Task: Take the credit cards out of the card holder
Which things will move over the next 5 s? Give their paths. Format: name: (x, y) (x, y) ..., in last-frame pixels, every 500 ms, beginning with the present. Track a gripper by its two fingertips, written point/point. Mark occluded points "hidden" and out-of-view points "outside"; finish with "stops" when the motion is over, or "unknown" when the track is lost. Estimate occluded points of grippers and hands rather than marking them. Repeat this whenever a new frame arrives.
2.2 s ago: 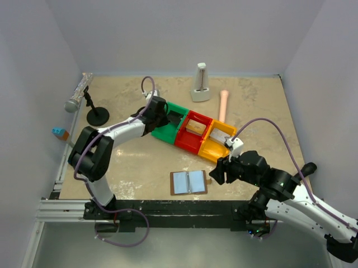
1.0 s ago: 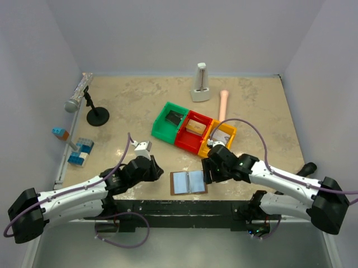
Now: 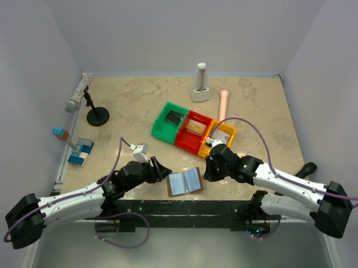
robot's left gripper: (164, 172)/(171, 170) (180, 173)/(185, 173) (185, 176)/(190, 177) (185, 176)/(191, 177) (182, 176)/(188, 177) (181, 172)/(188, 173) (182, 173)/(189, 174) (183, 173)/(190, 174) stops
robot's right gripper: (205, 177)/(205, 177) (201, 179)/(201, 179) (200, 178)/(200, 178) (199, 178)/(199, 178) stops

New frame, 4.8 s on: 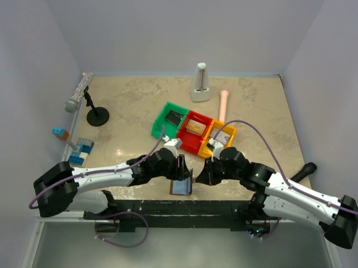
robot's left gripper: (183, 174)/(191, 175) (183, 174)/(191, 175) (183, 173)/(190, 174) (183, 173)/(190, 174) (179, 171)/(187, 172) (174, 176)/(182, 177) (174, 176)/(182, 177) (171, 177)/(179, 178) (171, 178)/(180, 179) (174, 179)/(182, 180) (178, 179)/(186, 180)
robot's right gripper: (197, 180)/(197, 180) (197, 180)/(197, 180) (198, 180)/(198, 180) (200, 180)/(200, 180) (207, 183)/(207, 183) stops

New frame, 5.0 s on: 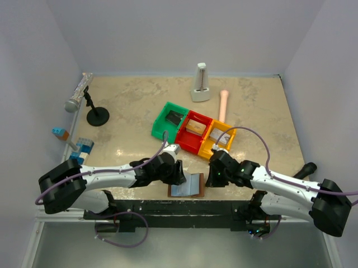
robot's right gripper: (207, 185)/(207, 185) (207, 185)/(207, 185) (206, 184)/(206, 184) (207, 185)/(208, 185) (208, 177)/(213, 177) (195, 179)/(195, 179) (195, 182)/(195, 182) (192, 180)/(195, 180) (190, 182)/(193, 182) stops

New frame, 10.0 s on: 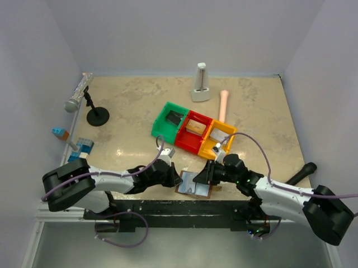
brown card holder: (194, 184) (195, 183) (195, 182) (195, 182) (194, 182) (194, 183) (194, 183) (194, 183) (192, 183) (190, 183) (186, 183)
silver credit card: (190, 183) (190, 183) (189, 182) (190, 181) (190, 182) (191, 182) (192, 182) (193, 182) (194, 182) (200, 179) (204, 171)
robot's left gripper: (182, 181)/(182, 181) (182, 181)/(182, 181) (182, 181)/(182, 181) (181, 181)/(181, 181) (181, 181)/(181, 181) (181, 181)/(181, 181) (181, 181)/(181, 181) (180, 182)/(180, 182) (177, 182)/(177, 182) (173, 181)/(173, 181) (167, 165)/(175, 165)
robot's right gripper: (193, 180)/(195, 180) (190, 179)/(192, 180) (187, 179)/(189, 180) (188, 179)/(189, 180) (190, 181)/(192, 181) (191, 181)/(193, 181) (192, 180)/(193, 181) (193, 180)/(194, 180) (194, 181)/(194, 181) (200, 176)/(200, 176) (205, 170)/(205, 170)

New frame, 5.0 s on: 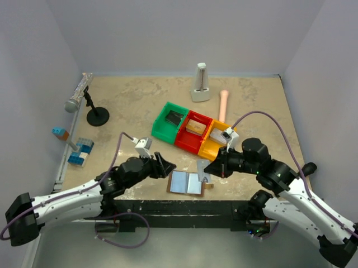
silver credit card: (204, 171) (197, 182) (196, 186) (198, 178) (200, 170) (205, 158) (218, 141) (220, 136) stops
robot's left gripper: (167, 165)/(175, 165) (182, 171)/(185, 176) (186, 176)/(187, 181) (190, 182)/(190, 183) (190, 182)/(190, 182) (198, 158)/(198, 158) (213, 141)/(213, 141) (214, 136)/(214, 136) (217, 134)/(217, 134) stops
robot's right gripper: (205, 170)/(205, 170) (199, 181)/(199, 181) (199, 185)/(199, 185) (198, 185)/(198, 185) (198, 184)/(202, 179) (221, 164)/(232, 163) (235, 166)/(247, 167) (237, 168)/(249, 170) stops

